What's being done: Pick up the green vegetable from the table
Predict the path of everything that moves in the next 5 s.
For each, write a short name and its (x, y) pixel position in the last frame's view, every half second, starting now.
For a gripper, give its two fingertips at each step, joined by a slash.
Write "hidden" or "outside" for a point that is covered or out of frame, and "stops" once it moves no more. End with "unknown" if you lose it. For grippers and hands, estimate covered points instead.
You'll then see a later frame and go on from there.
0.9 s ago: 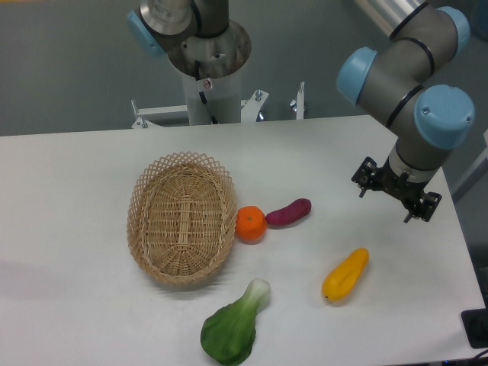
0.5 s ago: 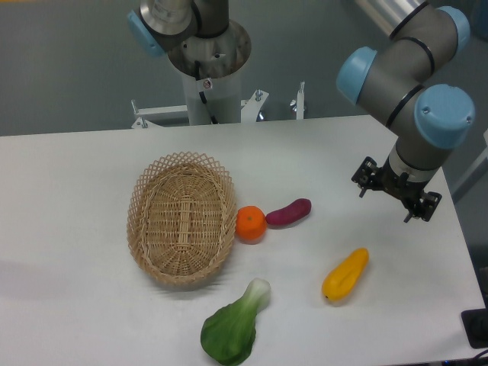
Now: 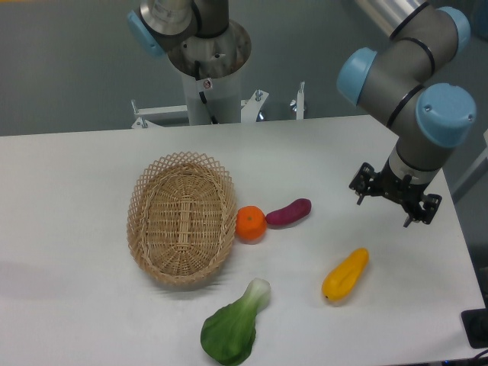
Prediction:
green bok choy: (233, 326) (233, 326) (233, 326) (233, 326) (233, 326) (237, 327) (241, 329) (255, 328) (281, 321) (323, 295) (369, 260)
gripper: (405, 222)/(363, 201) (372, 248)/(328, 233) (337, 289)/(292, 276) (291, 304)/(249, 288) (273, 310)/(233, 294) (264, 309)/(226, 293) (259, 307)/(246, 303) (258, 310)/(254, 308) (292, 297)/(287, 296) (331, 270)/(326, 269) (382, 236)/(375, 234)

